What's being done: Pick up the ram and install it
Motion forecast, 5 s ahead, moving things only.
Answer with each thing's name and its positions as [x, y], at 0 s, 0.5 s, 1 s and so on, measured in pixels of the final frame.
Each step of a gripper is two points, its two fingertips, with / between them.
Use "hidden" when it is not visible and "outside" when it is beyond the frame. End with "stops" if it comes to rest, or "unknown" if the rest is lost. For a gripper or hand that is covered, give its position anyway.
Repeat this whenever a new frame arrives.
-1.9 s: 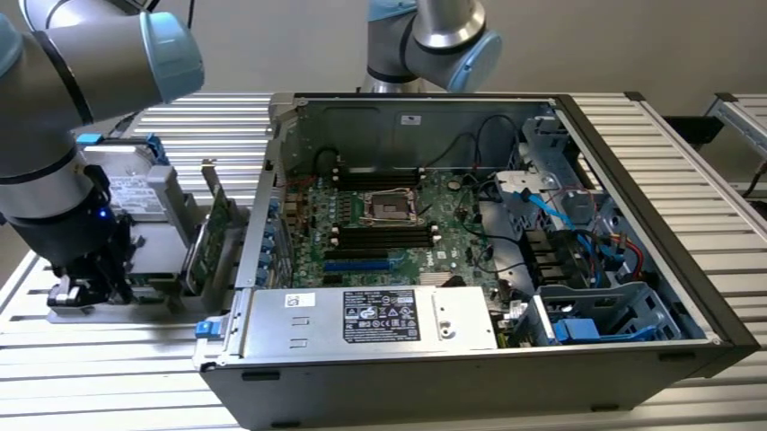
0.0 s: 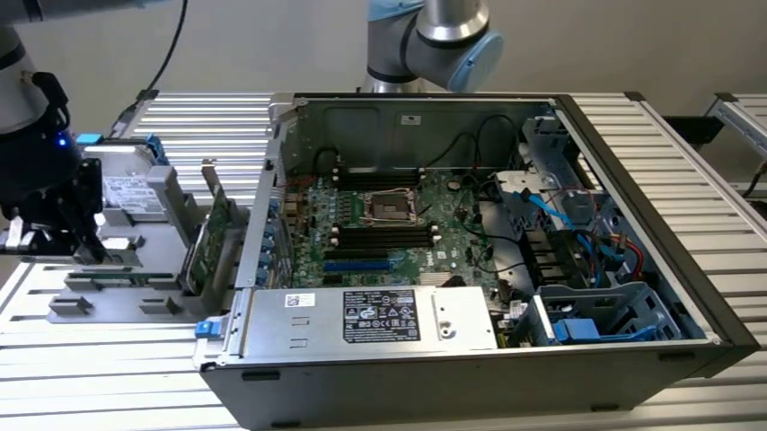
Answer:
green RAM stick: [73, 256] [79, 246] [85, 235] [91, 225] [100, 217] [111, 210] [121, 203] [134, 197] [152, 193] [169, 188] [187, 184]
gripper: [93, 255]/[91, 258] [89, 241]/[87, 244] [98, 232]/[96, 235] [110, 224]/[108, 227] [119, 213]/[117, 216] [130, 205]/[129, 208] [143, 201]/[141, 204] [154, 196]/[153, 200] [171, 189]/[170, 192] [191, 184]/[190, 187] [213, 181]/[212, 184]

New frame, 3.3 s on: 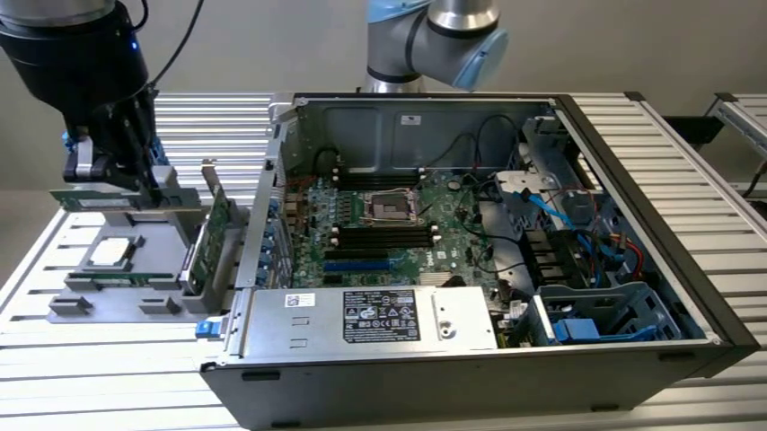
green RAM stick: [127, 199] [145, 194] [162, 190] [180, 186] [198, 182] [221, 179] [246, 176] [266, 173] [286, 170] [304, 165] [320, 159]
gripper: [150, 199]/[149, 202] [163, 192]/[162, 195] [183, 186]/[182, 189] [204, 182]/[203, 185] [225, 180]/[225, 183] [246, 178]/[246, 181] [267, 176]/[267, 179] [287, 173]/[287, 176] [307, 170]/[307, 172] [324, 165]/[324, 168] [339, 159]/[339, 162]

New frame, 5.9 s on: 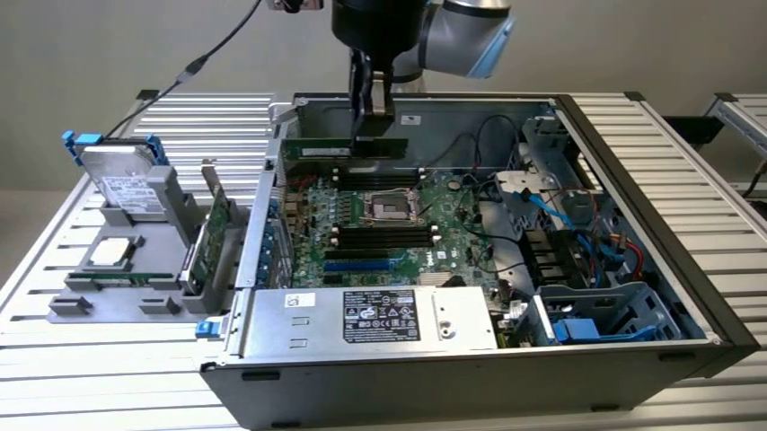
green RAM stick: [345, 148] [358, 146] [369, 146] [376, 147] [378, 150] [380, 154] [381, 157] [382, 162] [382, 168] [382, 173] [382, 180]
gripper: [362, 149]/[362, 151] [374, 147]/[374, 149] [385, 147]/[386, 149] [390, 146]/[391, 149] [391, 149]/[391, 151] [393, 153]/[393, 155] [394, 157]/[395, 159] [395, 162]/[395, 164] [395, 167]/[395, 169] [394, 172]/[395, 175] [394, 178]/[395, 180]

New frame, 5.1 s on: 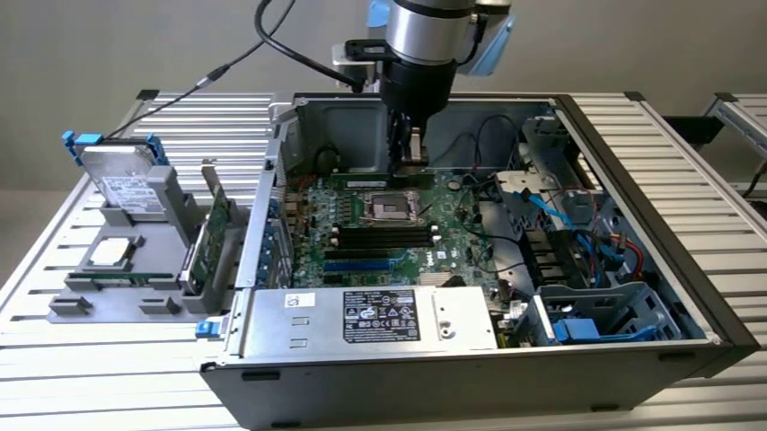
green RAM stick: [382, 182] [386, 191] [387, 198] [387, 202] [387, 207] [387, 212] [387, 216] [387, 221] stops
gripper: [394, 179]/[395, 182] [396, 188]/[397, 190] [400, 197]/[400, 199] [399, 202]/[400, 204] [399, 207]/[399, 209] [398, 212]/[399, 214] [398, 216]/[398, 218] [398, 220]/[398, 222] stops

